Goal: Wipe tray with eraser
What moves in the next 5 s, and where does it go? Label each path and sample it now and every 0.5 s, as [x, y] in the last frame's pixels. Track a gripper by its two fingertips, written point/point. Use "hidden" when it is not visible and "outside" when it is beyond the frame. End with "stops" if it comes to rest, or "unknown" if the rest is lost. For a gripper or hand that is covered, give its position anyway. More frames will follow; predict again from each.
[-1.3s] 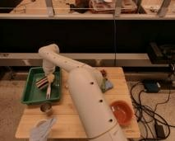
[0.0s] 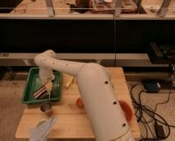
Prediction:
striped eraser: [41, 93] [46, 89] [43, 84] [34, 87] [36, 93] [45, 90] [45, 85] [38, 88] [37, 94] [43, 88] [45, 84]
robot's right gripper: [44, 88]/[44, 87] [54, 84]/[53, 83] [47, 79]/[46, 78] [38, 81]/[37, 80] [40, 87]/[39, 87] [49, 85]/[48, 84] [48, 79]/[48, 79] [39, 81]/[39, 80] [40, 89]/[40, 88] [49, 85]/[48, 85] [50, 78]/[49, 77]

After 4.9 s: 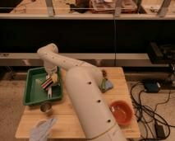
striped eraser: [47, 84] [38, 84] [34, 92] [43, 94] [44, 88] [42, 87] [33, 91] [40, 92] [49, 89] [47, 84] [41, 87]
robot's right gripper: [51, 79]/[50, 78] [41, 78]/[41, 77] [36, 86]/[36, 85] [46, 89]/[45, 88] [50, 83]/[50, 82] [45, 80]/[44, 79] [34, 85]/[34, 85] [42, 88]/[41, 87] [52, 84]/[52, 83] [51, 78]/[50, 77] [41, 81]/[40, 80]

